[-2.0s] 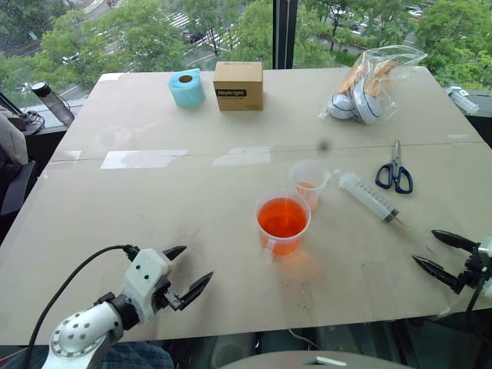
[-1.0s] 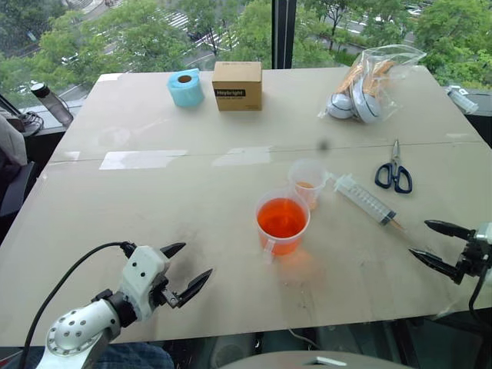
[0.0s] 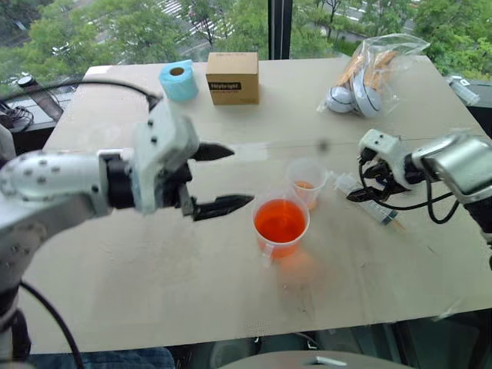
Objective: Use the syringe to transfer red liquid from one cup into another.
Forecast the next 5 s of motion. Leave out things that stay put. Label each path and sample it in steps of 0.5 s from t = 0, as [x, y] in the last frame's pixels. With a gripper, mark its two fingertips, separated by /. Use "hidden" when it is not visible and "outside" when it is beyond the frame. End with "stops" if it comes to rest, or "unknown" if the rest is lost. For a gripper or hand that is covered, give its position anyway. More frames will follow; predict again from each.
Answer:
large clear plastic syringe: [363, 198] [361, 197] [359, 192] [375, 145] [327, 99] [309, 132] [293, 160] [286, 170] stops
left gripper: [234, 153]/[255, 198] [256, 144]/[274, 191] [264, 148]/[281, 199] [233, 110]/[258, 151] [234, 41]/[261, 88] [256, 45]/[274, 97] [278, 69]/[287, 126] [291, 97]/[294, 142] [300, 125]/[299, 136] stops
right gripper: [346, 198]/[361, 176] [337, 194]/[354, 174] [338, 192]/[353, 174] [351, 138]/[369, 123] [309, 81]/[335, 69] [291, 124]/[317, 108] [275, 158]/[299, 138] [268, 170]/[291, 150] [266, 174]/[290, 154] [268, 171]/[291, 151] [269, 177]/[291, 156]

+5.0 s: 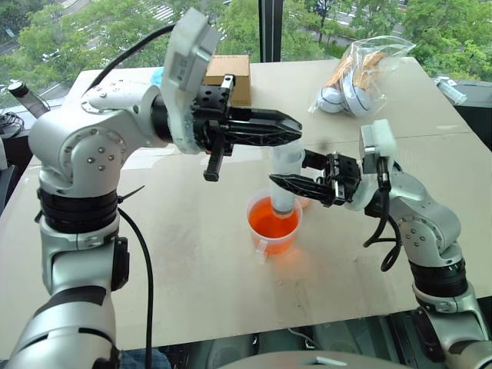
large clear plastic syringe: [286, 172] [284, 175] [276, 179] [288, 144] [310, 97] [314, 111] [313, 117] [311, 119] [312, 120] [311, 124] [311, 125]
left gripper: [302, 125]/[302, 135] [301, 122]/[301, 132] [293, 65]/[301, 99] [282, 15]/[295, 44] [287, 8]/[304, 18] [311, 27]/[329, 59] [321, 42]/[337, 67] [329, 53]/[332, 58] [328, 58]/[332, 66] [330, 71]/[335, 85] [331, 75]/[335, 85]
right gripper: [269, 177]/[291, 156] [268, 181]/[289, 160] [260, 189]/[281, 167] [270, 153]/[294, 135] [290, 101]/[317, 91] [297, 116]/[318, 107] [295, 122]/[317, 113] [294, 125]/[315, 116] stops

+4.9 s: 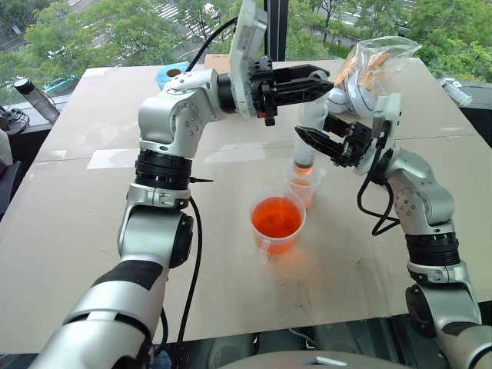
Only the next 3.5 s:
large clear plastic syringe: [311, 125] [311, 125] [309, 129] [310, 126] [312, 122] [326, 104] [365, 119] [378, 204]
left gripper: [331, 74]/[334, 85] [334, 78]/[336, 85] [332, 83]/[334, 90] [330, 88]/[332, 95] [327, 89]/[334, 108] [290, 39]/[308, 64] [222, 75]/[246, 97] [184, 165]/[210, 186]
right gripper: [294, 128]/[315, 118] [294, 128]/[315, 118] [293, 130]/[313, 120] [293, 125]/[313, 116] [297, 119]/[318, 109] [313, 96]/[337, 86] [349, 111]/[370, 98] [357, 194]/[372, 180]

